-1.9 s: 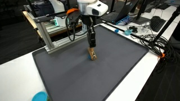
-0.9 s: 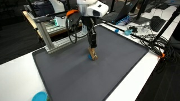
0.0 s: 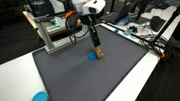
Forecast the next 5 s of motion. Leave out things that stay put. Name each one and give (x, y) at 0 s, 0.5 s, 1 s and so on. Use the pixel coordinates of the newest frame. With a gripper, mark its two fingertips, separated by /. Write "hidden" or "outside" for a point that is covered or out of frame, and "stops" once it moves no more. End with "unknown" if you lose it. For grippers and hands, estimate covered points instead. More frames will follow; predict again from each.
wooden roller: (98, 51) (95, 51) (95, 51) (95, 51) (95, 52) (95, 52) (92, 49) (92, 49) (94, 49) (93, 52) (92, 53)
gripper: (95, 41)/(94, 37) (91, 41)/(90, 37) (91, 42)/(90, 38) (91, 40)/(89, 36) (90, 42)/(89, 38) (90, 43)/(90, 39) (89, 39)/(88, 35) (90, 37)/(89, 33) (93, 38)/(92, 34) (93, 42)/(92, 38) (94, 42)/(93, 39)

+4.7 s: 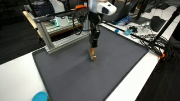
wooden roller: (92, 53) (92, 53) (91, 53) (91, 53) (91, 53) (91, 54) (90, 54) (88, 55) (80, 55) (87, 46) (86, 36)
gripper: (94, 42)/(92, 38) (94, 43)/(93, 39) (94, 43)/(93, 39) (94, 43)/(93, 39) (94, 43)/(94, 39) (94, 43)/(94, 39) (93, 44)/(93, 40) (90, 45)/(91, 40) (80, 46)/(81, 41) (83, 36)/(85, 31) (81, 22)/(83, 18)

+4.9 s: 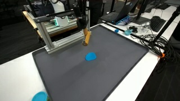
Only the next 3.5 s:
wooden roller: (86, 37) (85, 33) (86, 30) (88, 27) (83, 23) (80, 19) (79, 19) (77, 21)
gripper: (81, 23)/(84, 19) (79, 18)/(81, 15) (84, 14)/(87, 12) (84, 12)/(89, 10) (78, 7)/(83, 5) (75, 1)/(80, 0) (73, 6)/(77, 5) (68, 3)/(78, 1)

